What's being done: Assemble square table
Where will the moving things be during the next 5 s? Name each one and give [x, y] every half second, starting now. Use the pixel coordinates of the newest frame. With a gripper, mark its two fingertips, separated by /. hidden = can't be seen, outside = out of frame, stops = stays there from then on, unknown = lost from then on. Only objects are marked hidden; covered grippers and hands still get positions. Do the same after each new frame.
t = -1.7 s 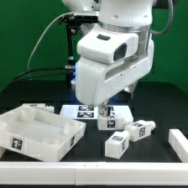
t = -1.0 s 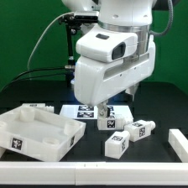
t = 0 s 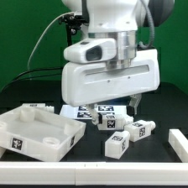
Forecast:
white table leg: [117, 144] [117, 144] [117, 144] [117, 144] [126, 124] [140, 97] [148, 98] [158, 103] [158, 111] [158, 115] [158, 115]
gripper: [101, 123]/[128, 116] [93, 124]/[122, 116] [100, 142]/[132, 138] [102, 147]/[129, 143] [108, 136]/[121, 134] [134, 100]/[146, 98] [146, 100]/[157, 98] [153, 102]/[164, 101] [154, 116]/[164, 115] [148, 117]/[169, 115] [143, 100]/[169, 97]

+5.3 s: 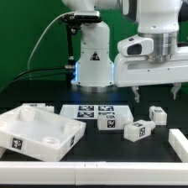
white table leg: [139, 130] [139, 130] [137, 129] [141, 118] [145, 106] [146, 100] [141, 101] [139, 107] [137, 113] [136, 117] [136, 117]
gripper: [142, 101]/[169, 99] [131, 112]/[160, 111] [121, 125]/[149, 125] [123, 130]/[148, 129] [133, 123]/[145, 123] [141, 92]/[153, 91] [135, 99]/[145, 98] [130, 111]/[141, 110] [127, 110]/[144, 109] [123, 93]/[149, 91] [120, 94]/[147, 93]

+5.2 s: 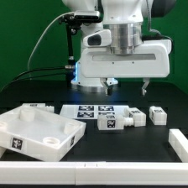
white table leg: [114, 122] [114, 122] [114, 122] [114, 122] [114, 122] [113, 121] [110, 115] [106, 110] [99, 112] [92, 115] [90, 116]
gripper: [113, 95]/[140, 95] [112, 96]/[138, 93] [105, 101]/[132, 98] [99, 102]/[123, 103] [101, 108]/[115, 114] [101, 118]/[112, 126] [101, 120]/[106, 124] [100, 112]/[110, 113] [89, 116]/[99, 117] [80, 114]/[99, 114] [76, 96]/[99, 97]

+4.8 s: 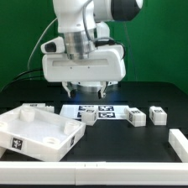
white square tabletop: [38, 133] [38, 133] [38, 133] [38, 133] [38, 133] [39, 133] [43, 133] [48, 133] [73, 134] [92, 137] [129, 145]
gripper: [74, 99]/[98, 99] [70, 98]/[93, 100] [55, 93]/[79, 95] [29, 93]/[56, 96] [19, 99]/[47, 101] outside/[28, 116] outside/[20, 123] [10, 121]/[13, 122] [39, 125]/[41, 125] [45, 127]/[48, 127] [86, 143]/[89, 143]

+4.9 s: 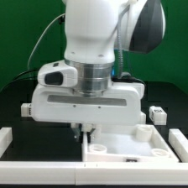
white square tabletop: [127, 145] [136, 146] [140, 146] stops
gripper: [80, 141]/[83, 141] [94, 146]/[97, 146] [97, 147]/[100, 148] [96, 145]/[99, 146] [99, 115]/[129, 115] [100, 107]/[131, 109] [138, 97]/[165, 99] [143, 101]/[170, 103] [152, 102]/[177, 102] [151, 109]/[176, 110] [150, 110]/[174, 112]

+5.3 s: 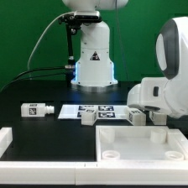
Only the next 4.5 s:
white table leg: [158, 115] [158, 115] [159, 113] [166, 106] [174, 98] [180, 91] [183, 91] [183, 95] [183, 102] [181, 112]
gripper: [149, 111]/[174, 114] [149, 113]/[171, 116] [156, 108]/[167, 109] [159, 92]/[171, 93] [171, 79]/[184, 79] [175, 83]/outside [179, 80]/outside [175, 81]/outside [177, 91]/outside [174, 98]/outside

